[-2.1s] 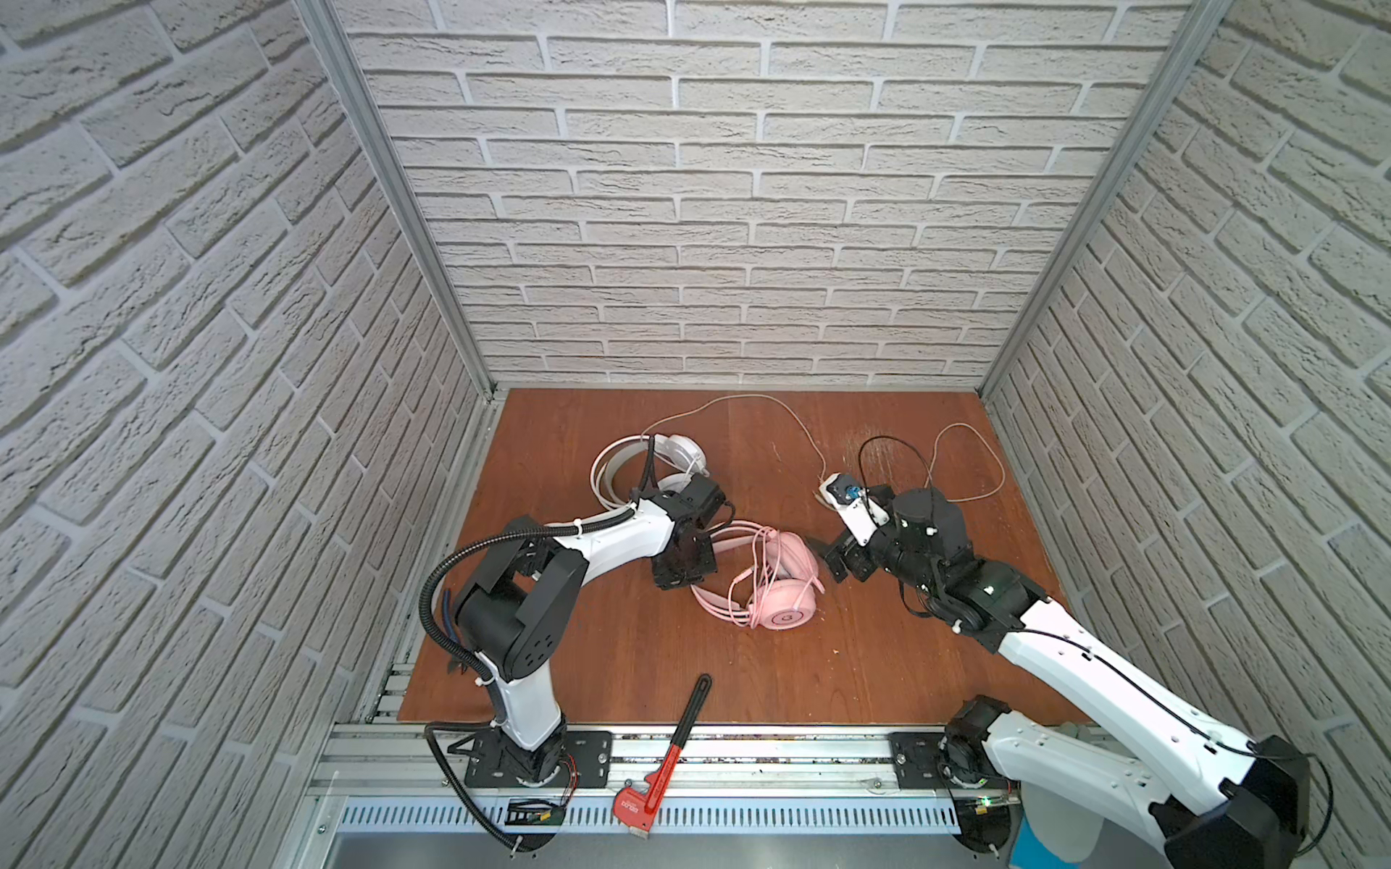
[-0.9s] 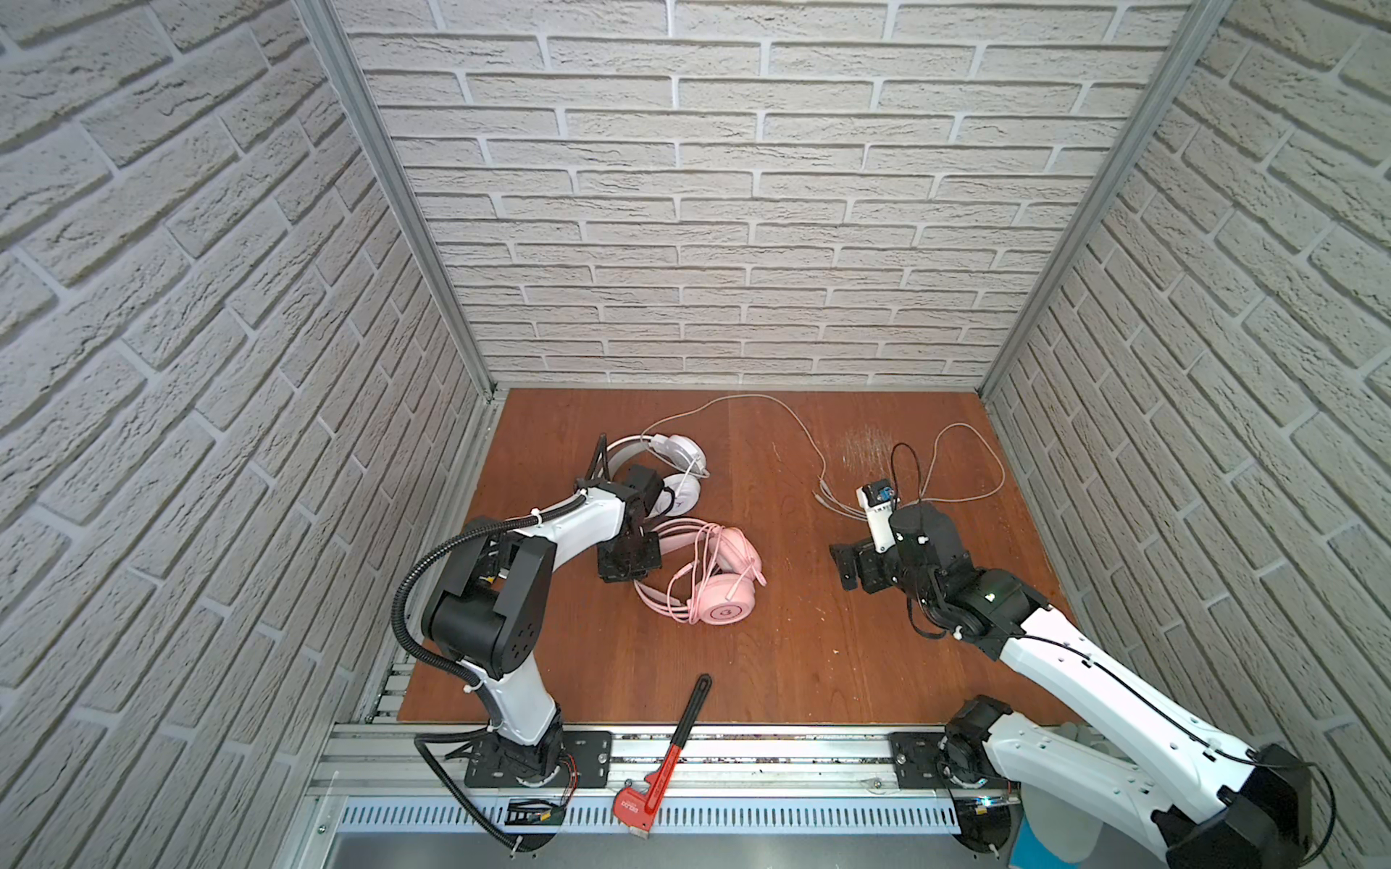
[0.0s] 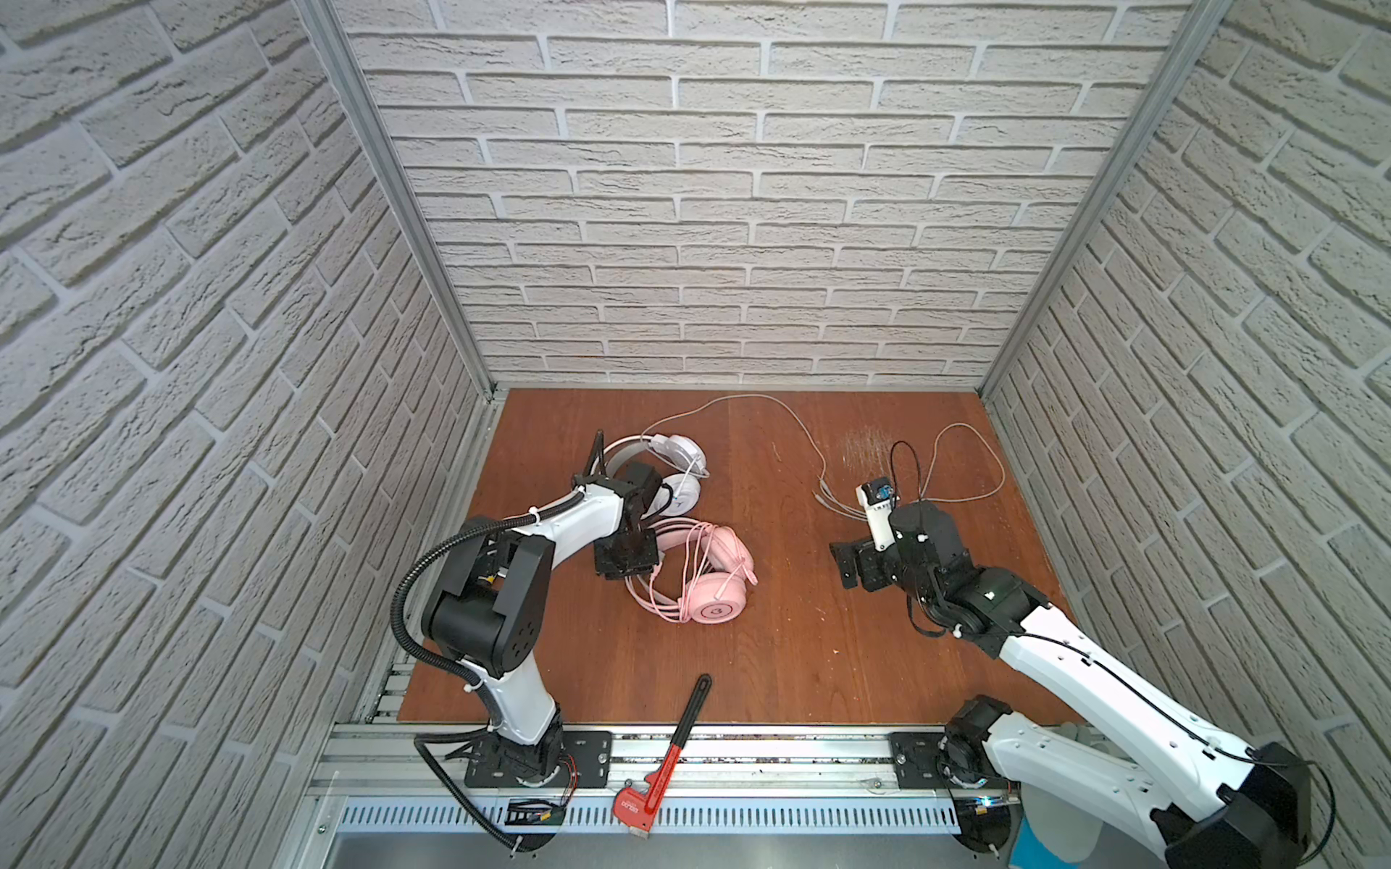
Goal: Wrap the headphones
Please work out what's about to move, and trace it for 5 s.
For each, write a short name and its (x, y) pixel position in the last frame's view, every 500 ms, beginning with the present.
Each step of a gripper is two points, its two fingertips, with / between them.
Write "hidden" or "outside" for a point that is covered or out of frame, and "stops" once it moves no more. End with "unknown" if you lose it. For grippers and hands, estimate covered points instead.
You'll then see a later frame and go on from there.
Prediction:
robot's left gripper: (624, 577)/(642, 572) (620, 567)/(651, 559) (622, 551)/(658, 539) (616, 545)/(652, 530) (581, 613)/(615, 590) (577, 632)/(598, 608) (582, 628)/(596, 610) (587, 616)/(589, 614) (588, 583)/(590, 581) (621, 560)/(625, 559) (665, 542)/(668, 541)
robot's right gripper: (833, 544)/(885, 527) (831, 545)/(882, 526) (829, 545)/(881, 526) (828, 547)/(879, 527) (821, 553)/(870, 532) (820, 554)/(869, 532) (820, 554)/(869, 532) (812, 562)/(858, 539) (805, 567)/(849, 542) stops

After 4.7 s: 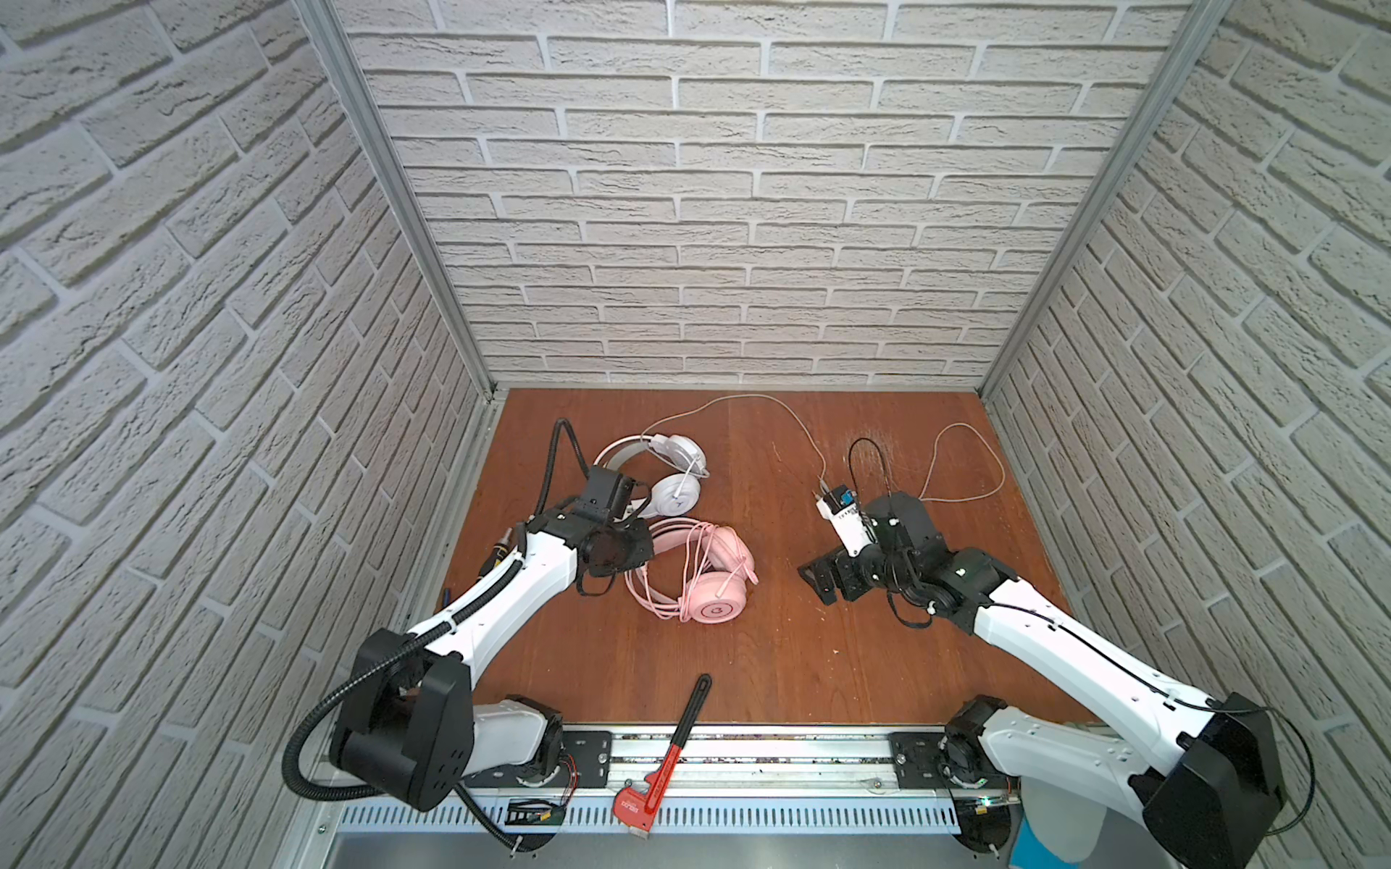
white headphones: (654, 476) (654, 476) (654, 476) (654, 476) (654, 476) (654, 476) (654, 476) (660, 471) (672, 451) (711, 446) (737, 443)
robot's left gripper: (641, 553)/(644, 551) (670, 554)/(674, 554) (666, 562)/(676, 561) (657, 559)/(678, 556) (614, 510)/(660, 492) (588, 494)/(632, 481) (591, 488)/(617, 482) (605, 482)/(607, 481) (615, 445)/(617, 445) (666, 427)/(669, 426) (681, 426)/(683, 425)
robot's right gripper: (801, 569)/(843, 544) (798, 574)/(839, 549) (798, 577)/(839, 551) (798, 577)/(838, 552) (797, 572)/(837, 546) (792, 565)/(832, 538) (789, 562)/(830, 536) (798, 556)/(842, 530) (822, 530)/(869, 508) (831, 475)/(876, 463) (789, 471)/(817, 457)

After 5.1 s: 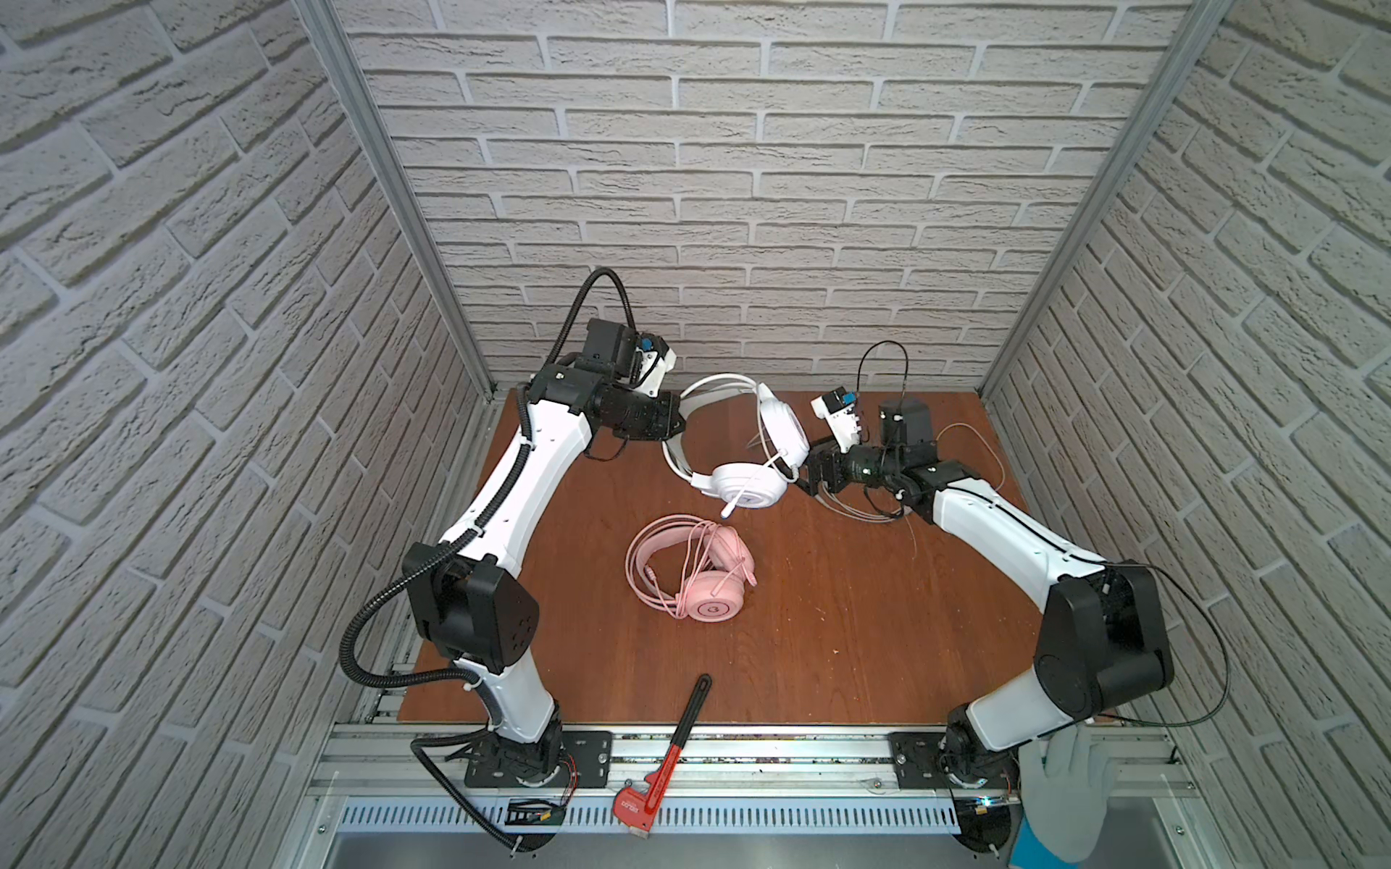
white headphones: (739, 443) (747, 434) (754, 416) (749, 405) (733, 402) (722, 403) (722, 423) (722, 437) (724, 449) (729, 464) (737, 472)
robot's left gripper: (683, 426)/(685, 425) (691, 425)/(693, 424) (697, 411)/(699, 410) (694, 400)/(697, 399) (672, 411)/(674, 410) (663, 418)/(665, 417) (659, 436)/(661, 434) (659, 456)/(661, 455) (657, 466)/(659, 465) (669, 467)/(671, 466) (673, 469)/(675, 469)
robot's right gripper: (777, 466)/(803, 450) (743, 441)/(765, 431) (730, 448)/(744, 442) (738, 461)/(739, 461) (768, 481)/(768, 481) (800, 535)/(801, 534) (793, 558)/(794, 557) (782, 554)/(783, 553) (768, 562)/(769, 561) (761, 545)/(762, 544) (780, 517)/(780, 516)

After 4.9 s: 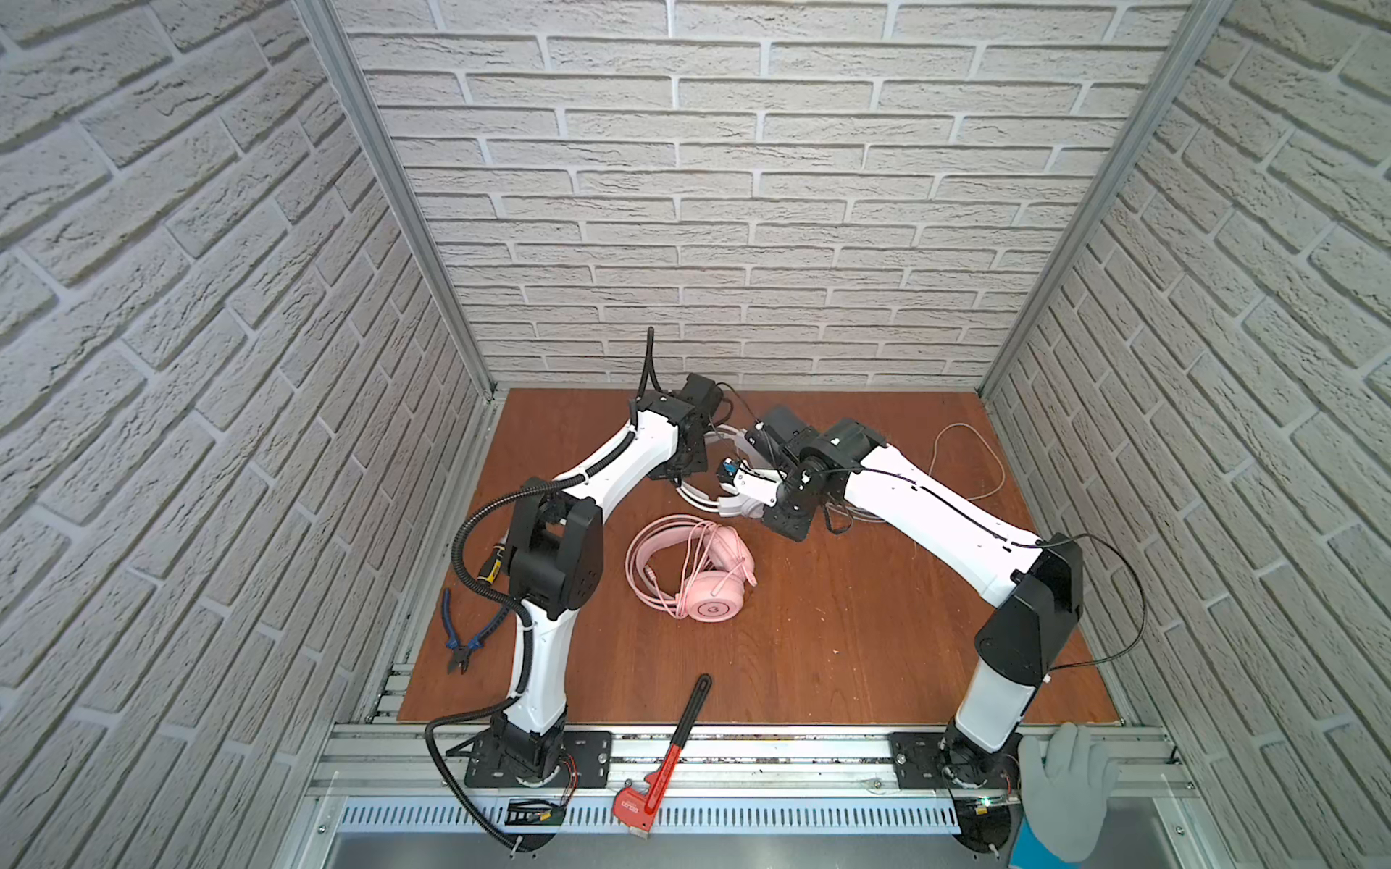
white headphones: (737, 471) (741, 478) (748, 484) (756, 490) (765, 495) (771, 500) (776, 501) (782, 493) (791, 465) (787, 441) (773, 414)
robot's left gripper: (673, 468)/(675, 468) (682, 471)/(684, 471) (694, 473)/(696, 473) (703, 473)/(705, 474) (713, 476)/(715, 476) (716, 477)/(718, 477) (724, 477)/(726, 477) (733, 467)/(735, 467) (739, 445)/(741, 445) (730, 425)/(732, 425) (714, 411)/(716, 410)
robot's right gripper: (777, 518)/(778, 517) (788, 505)/(789, 503) (797, 489)/(797, 487) (800, 465)/(800, 464) (790, 447)/(789, 441) (804, 454)/(807, 434) (813, 462)/(826, 445) (805, 479)/(822, 471) (798, 483)/(813, 479) (794, 497)/(806, 496) (796, 514)/(806, 515)

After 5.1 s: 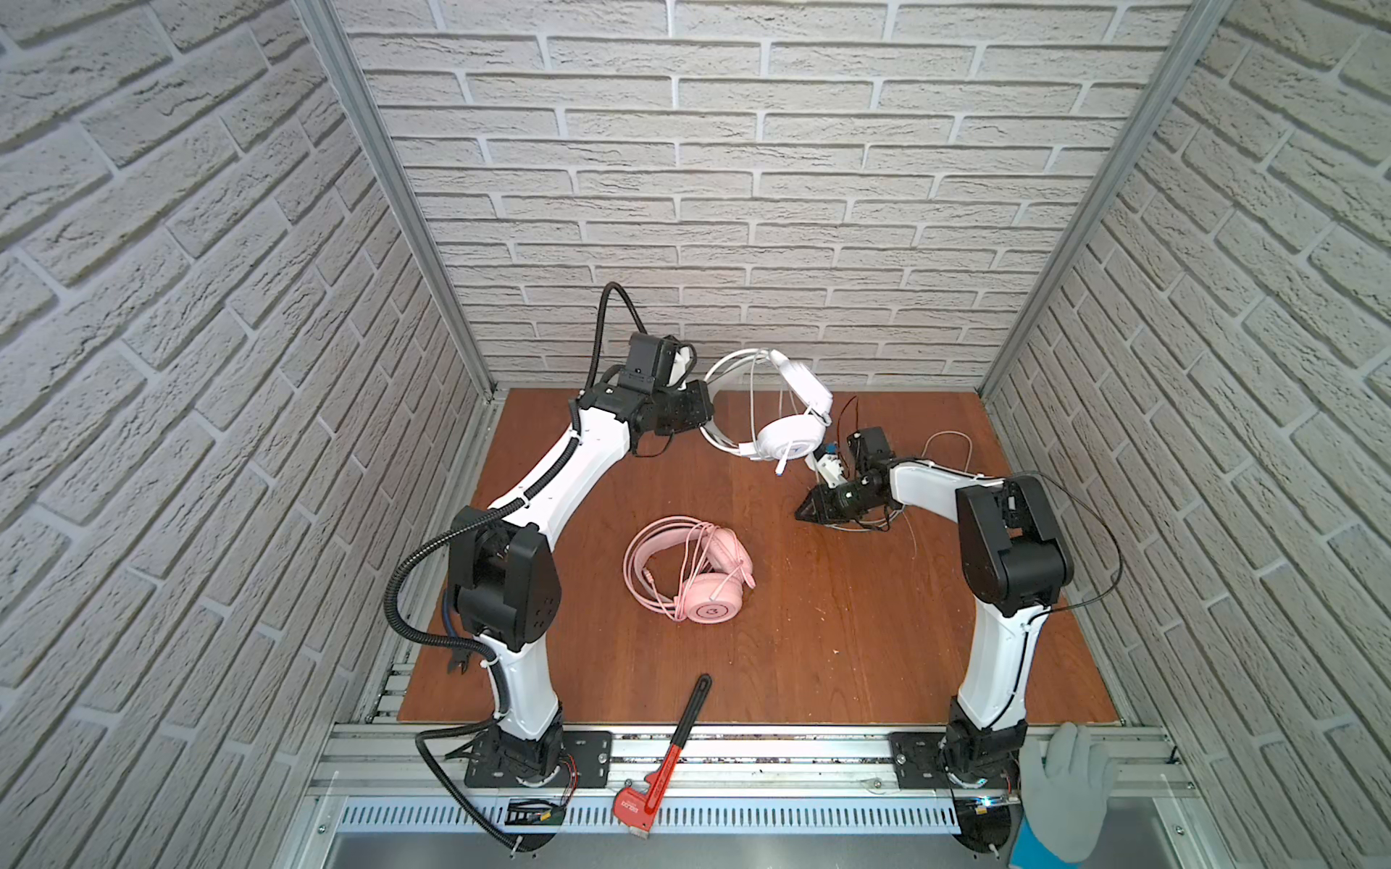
white headphones: (769, 406) (748, 401) (732, 408) (724, 416) (725, 421) (736, 438) (748, 459) (761, 478) (770, 480) (774, 491) (778, 505)
robot's left gripper: (710, 408)/(712, 408) (688, 408)/(690, 406) (672, 422)/(674, 421) (662, 434)/(664, 433) (663, 440)/(664, 438) (679, 442)/(681, 441) (689, 454)/(691, 454) (706, 457)/(708, 457) (715, 458)/(717, 458) (720, 469)/(722, 470) (727, 474)/(729, 474)
robot's right gripper: (796, 516)/(805, 516) (803, 529)/(811, 529) (813, 543)/(816, 543) (807, 544)/(807, 544) (787, 558)/(787, 557) (782, 530)/(782, 529) (789, 497)/(790, 497) (801, 469)/(801, 469) (818, 449)/(819, 448) (815, 440)/(818, 438) (827, 442)/(831, 439)

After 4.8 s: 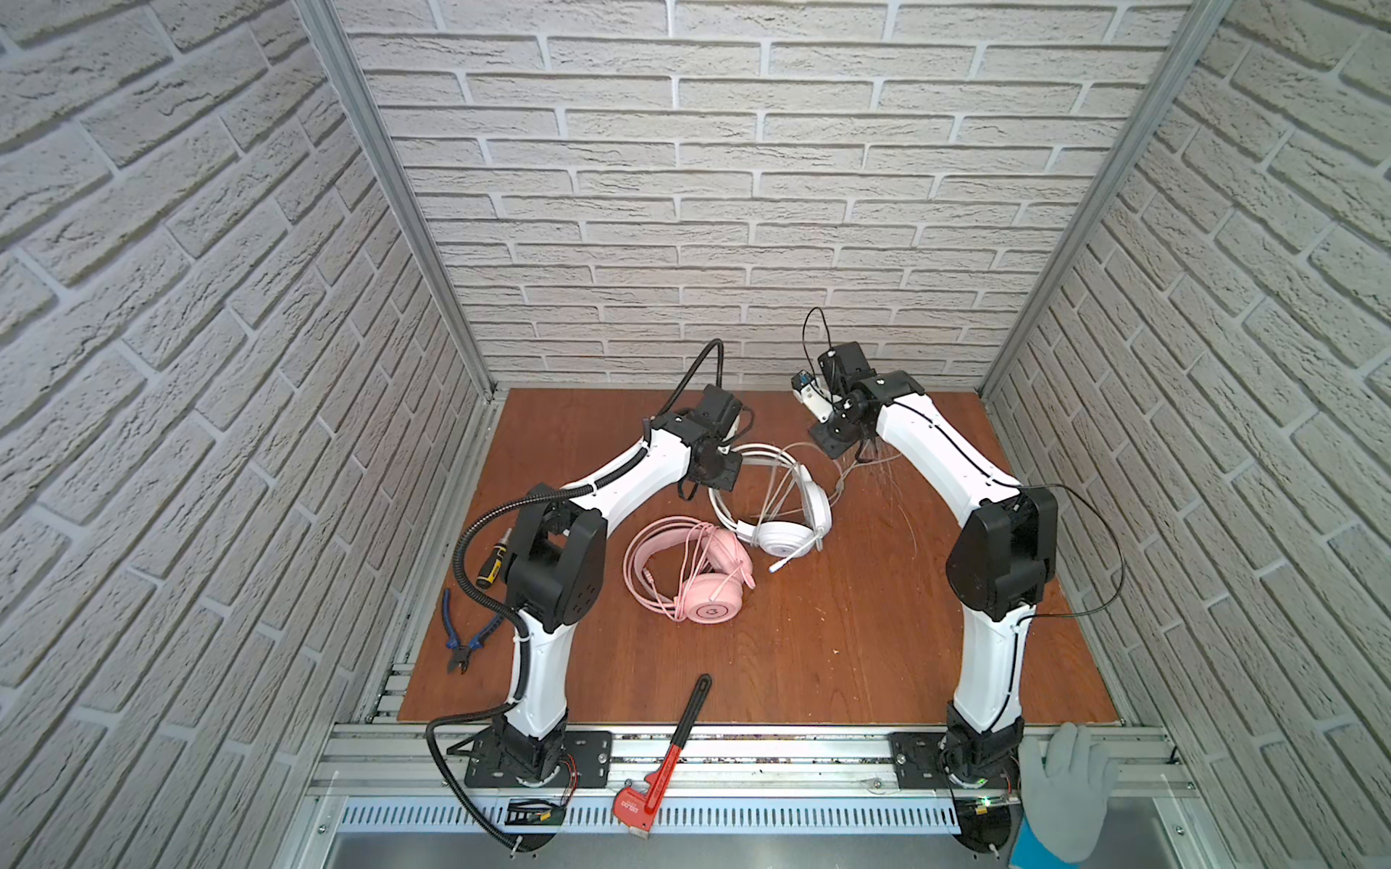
white headphones: (774, 504) (783, 506) (787, 500) (791, 491) (795, 486) (796, 481) (766, 447) (737, 427) (711, 412) (720, 420) (748, 429)
robot's left gripper: (722, 474)/(724, 475) (735, 472)/(737, 472) (739, 474)/(740, 474) (742, 469)/(744, 469) (748, 460)/(750, 460) (747, 459)/(749, 459) (710, 429)/(712, 428) (684, 443)/(685, 442) (645, 420)/(647, 419) (669, 431)/(670, 430) (699, 434)/(700, 433)
robot's right gripper: (827, 438)/(831, 435) (822, 460)/(830, 455) (859, 459)/(874, 456) (847, 504)/(863, 503) (822, 506)/(836, 515) (802, 511)/(806, 515) (866, 504)/(867, 504) (936, 522)/(937, 523) (934, 519)/(945, 526) (901, 514)/(915, 521) (857, 486)/(874, 493)

